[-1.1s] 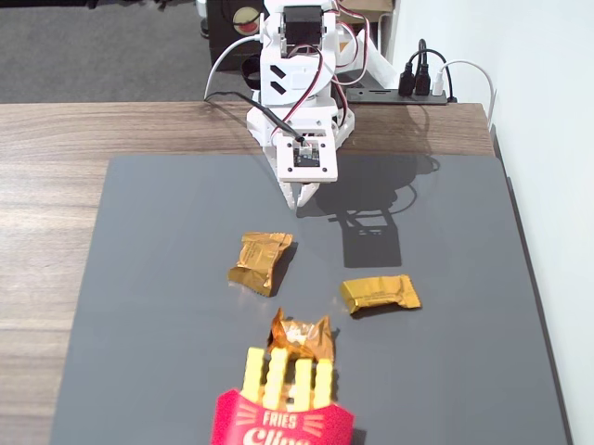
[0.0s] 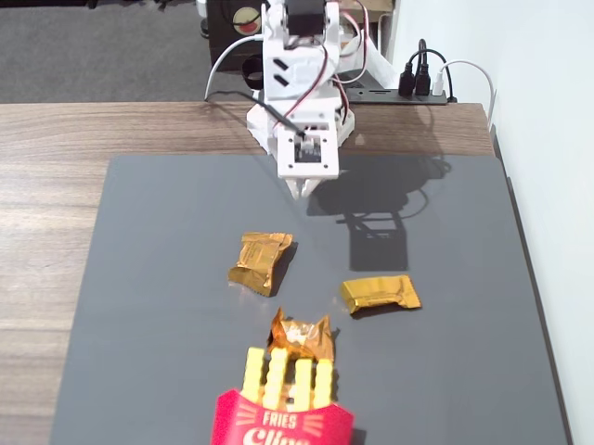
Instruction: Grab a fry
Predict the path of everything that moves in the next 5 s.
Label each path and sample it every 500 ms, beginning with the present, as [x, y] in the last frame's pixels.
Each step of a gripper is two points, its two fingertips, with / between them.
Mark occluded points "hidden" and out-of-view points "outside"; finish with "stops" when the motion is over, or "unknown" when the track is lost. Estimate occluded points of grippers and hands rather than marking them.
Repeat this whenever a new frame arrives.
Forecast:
yellow toy fry: [322, 393] [322, 393] [322, 393] [322, 393] [322, 393] [322, 393] hidden [322, 393] [320, 391] [318, 373] [309, 324]
gripper: [299, 197]/[299, 197] [290, 188]/[291, 188] [281, 209]/[282, 209] [283, 248]/[283, 248] [312, 322]/[324, 323] [311, 362]/[347, 365] [317, 381]/[353, 383] [321, 389]/[340, 391] [321, 377]/[329, 378] [325, 330]/[333, 331] [322, 290]/[330, 291]

